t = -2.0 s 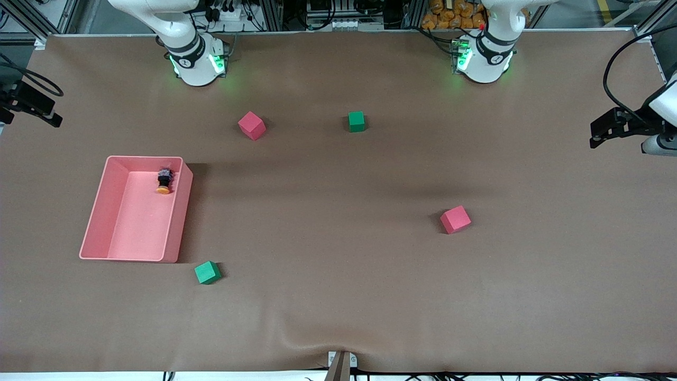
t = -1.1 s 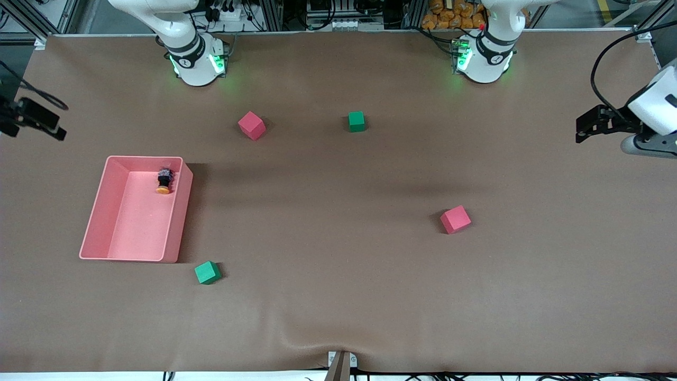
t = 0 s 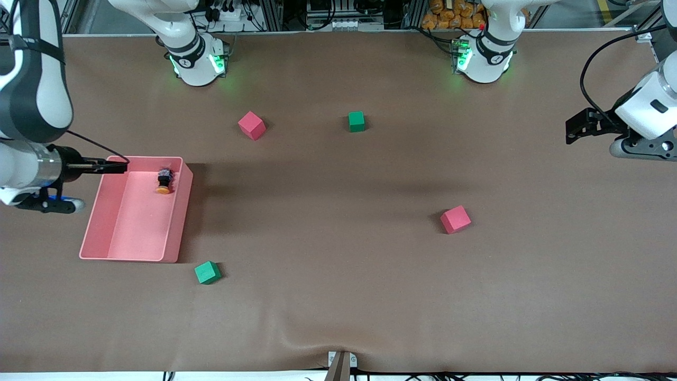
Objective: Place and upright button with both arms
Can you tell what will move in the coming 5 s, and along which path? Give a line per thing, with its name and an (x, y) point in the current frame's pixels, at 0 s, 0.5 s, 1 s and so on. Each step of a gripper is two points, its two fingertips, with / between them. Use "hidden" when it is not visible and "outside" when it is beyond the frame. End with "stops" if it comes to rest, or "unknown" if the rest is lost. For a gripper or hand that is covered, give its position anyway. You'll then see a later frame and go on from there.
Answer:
black push button with orange cap: (164, 180) (164, 180) (164, 180) (164, 180) (164, 180) (158, 182) (183, 186) (252, 186) hidden hidden hidden
robot's left gripper: (569, 141)/(614, 144) (564, 142)/(609, 146) (555, 148)/(597, 152) (552, 150)/(595, 153) (552, 150)/(594, 153) (552, 150)/(595, 153) (552, 152)/(594, 155) (537, 165)/(576, 166) (484, 177)/(517, 179) (429, 189)/(458, 191) (429, 194)/(459, 195)
robot's right gripper: (90, 163)/(124, 167) (116, 174)/(145, 177) (142, 174)/(168, 176) (149, 179)/(174, 181) (156, 181)/(169, 182) (146, 181)/(158, 181) (169, 190)/(183, 186) (270, 189)/(283, 187) (328, 197)/(341, 195) (362, 190)/(374, 189) (366, 189)/(378, 189)

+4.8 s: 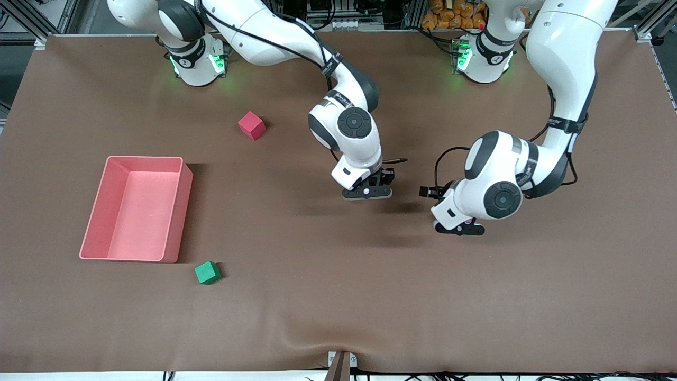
robot's left gripper: (426, 192)/(455, 194) (430, 194)/(459, 196) (430, 194)/(460, 196) (428, 194)/(457, 195) (393, 189)/(422, 188) (379, 193)/(403, 191) (364, 190)/(388, 188) (362, 189)/(385, 187) (357, 189)/(379, 187) (358, 188)/(377, 186) (361, 187)/(372, 186)
robot's right gripper: (366, 189)/(379, 188) (363, 191)/(375, 190) (359, 195)/(374, 195) (353, 199)/(382, 198) (301, 215)/(333, 215) (245, 218)/(278, 220) (216, 205)/(251, 209) (158, 189)/(196, 193) (112, 173)/(151, 178) (29, 142)/(73, 143) (21, 122)/(66, 123)

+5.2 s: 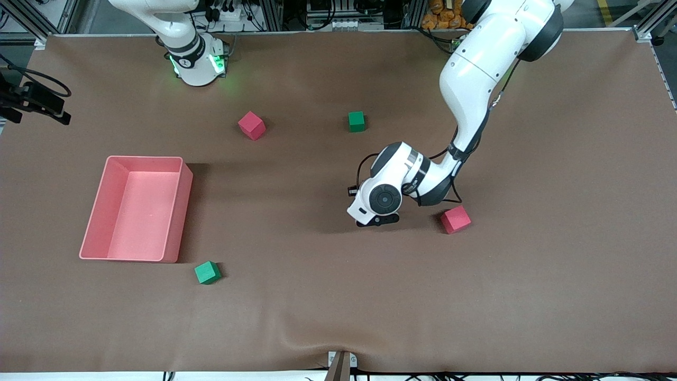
black push button with orange cap: hidden hidden hidden hidden (349, 215) (340, 212) (327, 210) stops
robot's left gripper: (361, 187)/(372, 186) (357, 193)/(369, 189) (353, 202)/(364, 197) (349, 214)/(360, 208) (334, 210)/(344, 204) (332, 213)/(343, 207) (319, 215)/(331, 211) (322, 222)/(334, 219) (323, 220)/(334, 217) (319, 216)/(337, 213) (303, 203)/(329, 195)

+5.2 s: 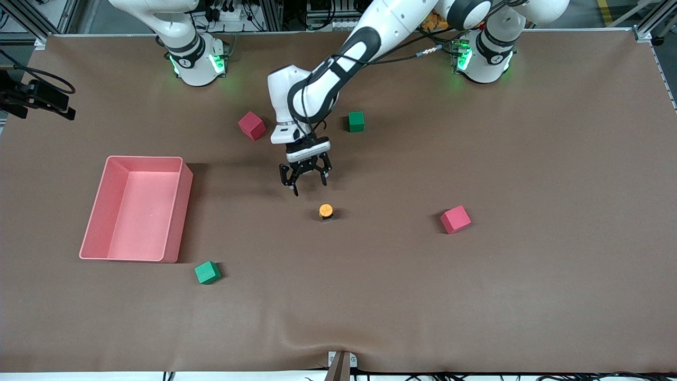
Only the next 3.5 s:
robot's left gripper: (297, 195)/(323, 185) (306, 199)/(335, 184) (388, 235)/(414, 212) (454, 254)/(478, 229) (513, 245)/(545, 224) (549, 220)/(589, 206) (567, 178)/(611, 171) (576, 148)/(622, 144)

